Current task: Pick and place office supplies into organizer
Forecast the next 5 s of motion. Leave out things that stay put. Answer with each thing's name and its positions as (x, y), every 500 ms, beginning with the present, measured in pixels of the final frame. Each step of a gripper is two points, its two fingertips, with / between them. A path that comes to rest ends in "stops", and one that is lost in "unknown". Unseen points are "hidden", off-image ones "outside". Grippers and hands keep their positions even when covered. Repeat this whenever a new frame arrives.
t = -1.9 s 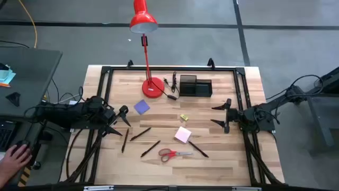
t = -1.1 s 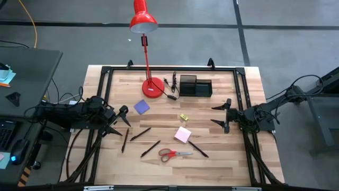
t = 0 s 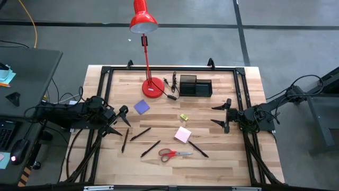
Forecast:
robot's right gripper: (210, 119)/(211, 109) (210, 119)/(211, 109) (210, 119)/(211, 109) (210, 119)/(211, 109) (210, 119)/(211, 109) (210, 119)/(211, 109) (210, 119)/(211, 109) (210, 119)/(211, 109) (210, 119)/(211, 109) (209, 118)/(210, 112) (203, 120)/(206, 114)

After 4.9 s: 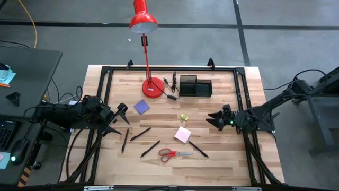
robot's left gripper: (129, 125)/(122, 134) (129, 125)/(122, 134) (131, 122)/(124, 132) (132, 118)/(127, 129) (132, 119)/(127, 129) (133, 119)/(127, 129) (133, 119)/(127, 129) (133, 119)/(127, 129) (133, 119)/(127, 129) (133, 119)/(127, 129) (134, 116)/(129, 126)
robot's right gripper: (205, 120)/(207, 115) (193, 132)/(198, 126) (190, 145)/(196, 138) (191, 154)/(196, 145) (191, 153)/(196, 144) (197, 153)/(202, 146) (197, 151)/(202, 144) (197, 150)/(201, 144) (198, 147)/(199, 147) (198, 147)/(199, 146) (196, 145)/(197, 145)

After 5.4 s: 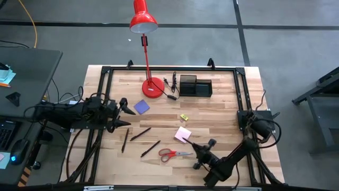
black pen: (192, 144) (188, 141) (179, 140) (173, 140) (167, 141) (163, 141) (161, 140) (160, 139) (160, 139) (161, 140) (161, 144)
robot's left gripper: (136, 115)/(132, 124) (139, 117)/(135, 125) (145, 121)/(141, 129) (156, 126)/(152, 133) (160, 134)/(156, 141) (159, 135)/(156, 143) (159, 136)/(156, 143) (158, 138)/(156, 140) (157, 139)/(156, 140) (157, 138)/(157, 139) (160, 134)/(160, 134)
robot's right gripper: (192, 144)/(193, 143) (188, 142)/(189, 141) (180, 140)/(180, 139) (173, 140)/(173, 139) (167, 141)/(167, 140) (163, 141)/(163, 141) (160, 141)/(160, 140) (160, 140)/(160, 138) (161, 139)/(160, 138) (163, 138)/(162, 136) (172, 139)/(173, 133)

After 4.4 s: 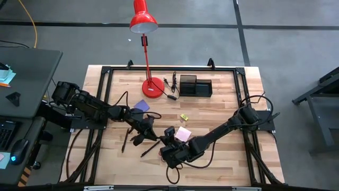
black pen: (160, 139) (161, 143) (162, 148) stops
robot's left gripper: (157, 139)/(157, 139) (159, 134)/(159, 135) (155, 136)/(155, 137) (150, 131)/(151, 133) (151, 130)/(151, 132) (154, 131)/(154, 133) stops
robot's right gripper: (162, 138)/(161, 137) (168, 140)/(169, 134) (183, 139)/(185, 134) (188, 137)/(190, 132) (183, 144)/(185, 139) (174, 152)/(174, 147) (175, 144)/(175, 141) (171, 148)/(170, 142) (171, 146)/(170, 141) (170, 147)/(169, 142) (169, 145)/(169, 144)

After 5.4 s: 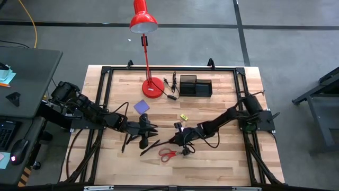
black pen: (163, 143) (166, 141) (167, 141) (165, 140) (164, 135) (163, 135) (163, 135) (165, 133) (168, 128) (172, 124) (172, 124)
robot's left gripper: (158, 132)/(158, 134) (158, 135)/(158, 137) (157, 136)/(157, 141) (157, 136)/(156, 141) (156, 137)/(156, 141) (156, 138)/(156, 141) (156, 138)/(156, 139) (157, 135)/(157, 136) (161, 130)/(161, 130) (166, 127)/(165, 128) (166, 126)/(165, 127)
robot's right gripper: (170, 142)/(170, 142) (173, 140)/(173, 140) (175, 140)/(175, 139) (172, 138)/(172, 138) (171, 135)/(171, 134) (170, 135)/(170, 134) (170, 135)/(170, 134) (175, 133)/(175, 129) (181, 135)/(182, 130) (189, 131)/(190, 126) (183, 128)/(183, 118)

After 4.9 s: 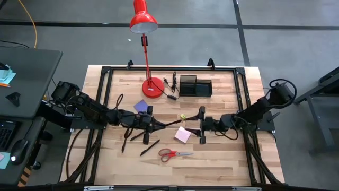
black pen: (172, 124) (171, 123) (171, 122) (171, 123) (171, 122) (173, 117) (188, 100) (193, 83) (193, 80) (191, 82) (191, 83)
robot's left gripper: (166, 126)/(166, 127) (166, 126)/(165, 127) (166, 125)/(165, 126) (165, 125)/(165, 126) (165, 123)/(165, 125) (163, 119)/(164, 125) (160, 121)/(161, 126) stops
robot's right gripper: (184, 128)/(184, 119) (178, 125)/(178, 116) (177, 125)/(176, 117) (177, 124)/(176, 121) (176, 122)/(176, 121) (176, 116)/(176, 116) (184, 94)/(184, 94) (191, 79)/(191, 78) (193, 76)/(194, 76) (191, 74)/(191, 74) (190, 77)/(190, 77)

